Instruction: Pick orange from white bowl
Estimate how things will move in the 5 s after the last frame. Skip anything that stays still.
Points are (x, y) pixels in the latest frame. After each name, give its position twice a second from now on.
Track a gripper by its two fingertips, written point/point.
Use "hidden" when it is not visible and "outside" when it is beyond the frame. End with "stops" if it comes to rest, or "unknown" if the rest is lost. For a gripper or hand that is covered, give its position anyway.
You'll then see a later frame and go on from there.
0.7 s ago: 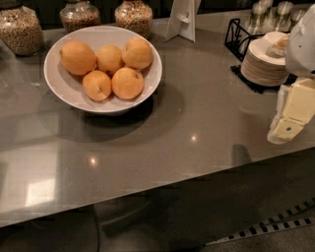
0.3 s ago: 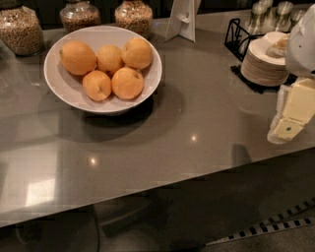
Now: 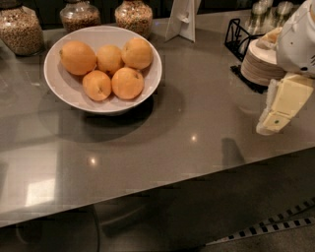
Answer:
robot gripper: (261, 131)/(257, 44) (230, 103)/(227, 18) (210, 84)/(207, 4) (197, 73)/(191, 0) (185, 67)/(173, 0) (171, 62)/(155, 0) (161, 56)/(145, 9) (154, 53)/(140, 18) (149, 58)/(134, 21) (146, 63)/(129, 25) (145, 67)/(127, 30)

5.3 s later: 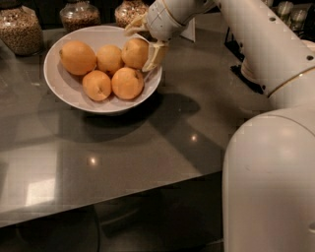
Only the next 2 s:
orange: (137, 53) (137, 53) (137, 53) (138, 52) (144, 47)
robot gripper: (144, 69)/(126, 33) (143, 72)/(125, 37) (141, 71)/(124, 40) (143, 69)/(127, 40) (151, 65)/(133, 34)

